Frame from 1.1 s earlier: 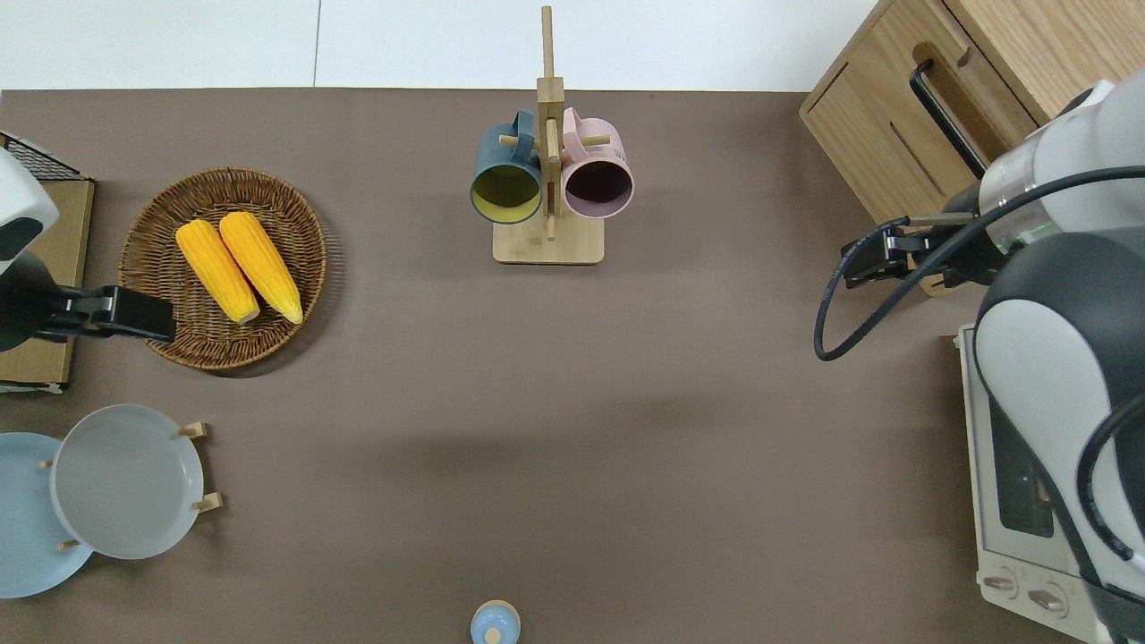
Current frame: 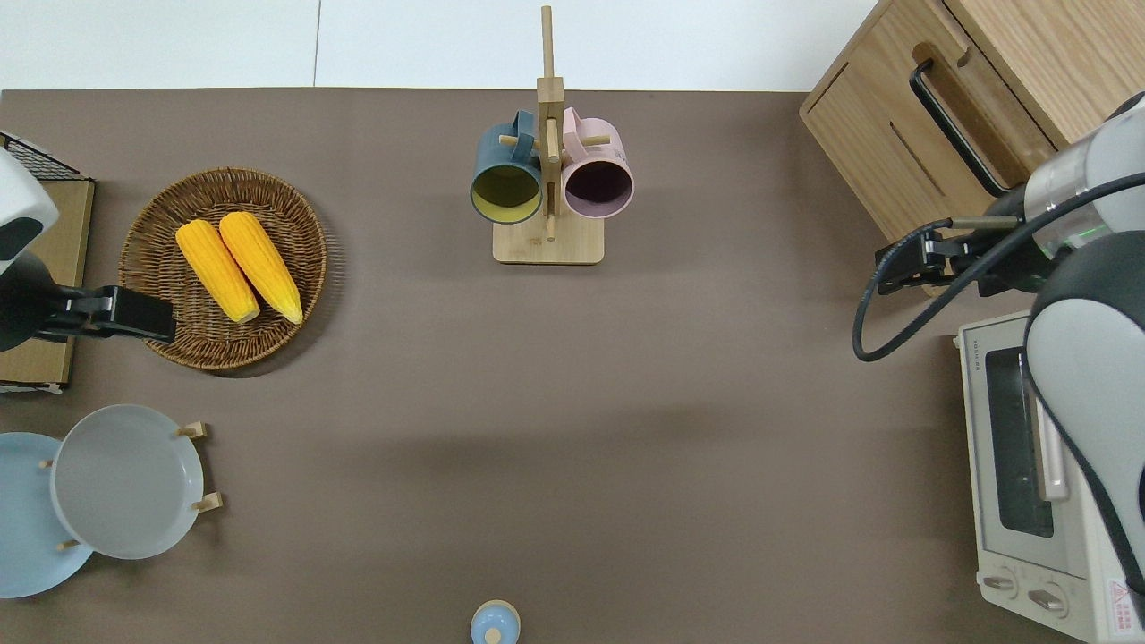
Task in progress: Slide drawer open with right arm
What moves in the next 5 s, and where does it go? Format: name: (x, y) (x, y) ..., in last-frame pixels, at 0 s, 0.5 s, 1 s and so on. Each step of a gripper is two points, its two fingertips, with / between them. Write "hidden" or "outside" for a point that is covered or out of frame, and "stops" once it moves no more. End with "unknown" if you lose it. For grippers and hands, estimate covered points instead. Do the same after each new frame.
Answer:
wooden drawer with black handle: (1081, 63) (1081, 63) (1081, 63) (1081, 63) (1081, 63) (1081, 63) (1081, 63) (1081, 63) (1081, 63) (1059, 75) (1029, 92)
robot's right gripper: (984, 287)/(891, 285) (1019, 270)/(913, 283) (990, 249)/(884, 281) (976, 188)/(884, 238) (973, 129)/(904, 186) (983, 106)/(923, 160) (997, 94)/(940, 148) (998, 104)/(941, 150) (983, 122)/(965, 138) (973, 130)/(962, 139) (934, 154)/(925, 162)

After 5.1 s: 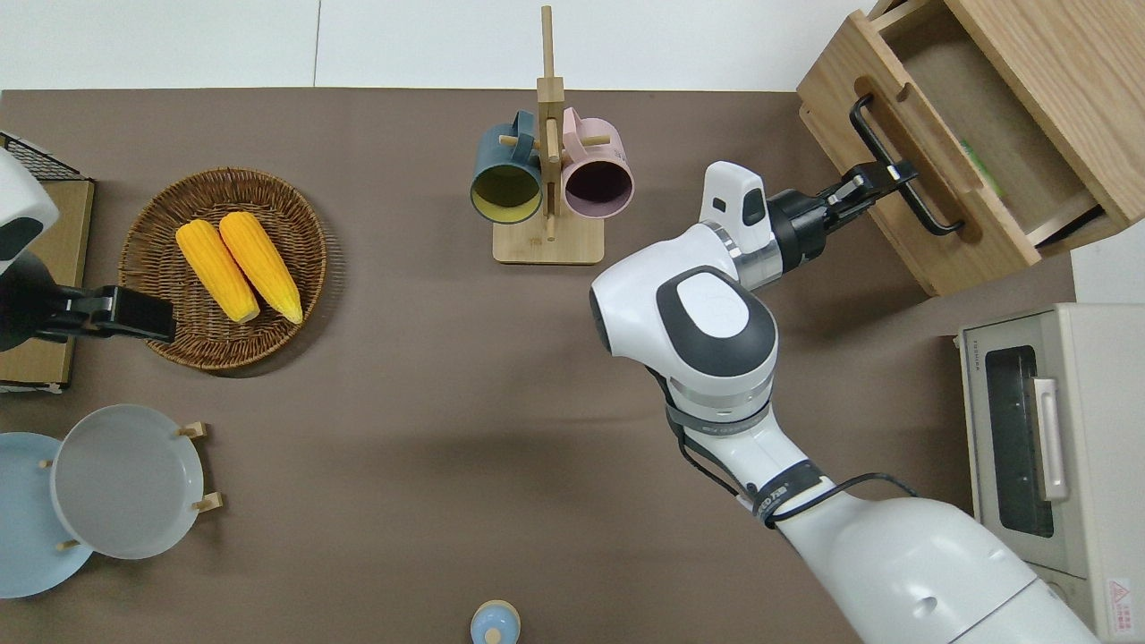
wooden drawer with black handle: (1022, 97) (970, 129) (919, 162) (897, 176) stops
robot's right gripper: (916, 164)/(907, 172) (840, 211)/(834, 218) (799, 239)/(793, 246) (784, 249)/(778, 255) (798, 241)/(778, 262) (793, 253)/(761, 277) (760, 295)/(713, 314) (768, 328)/(692, 344) (853, 323)/(748, 331) (939, 304)/(831, 304) (980, 277)/(883, 280)

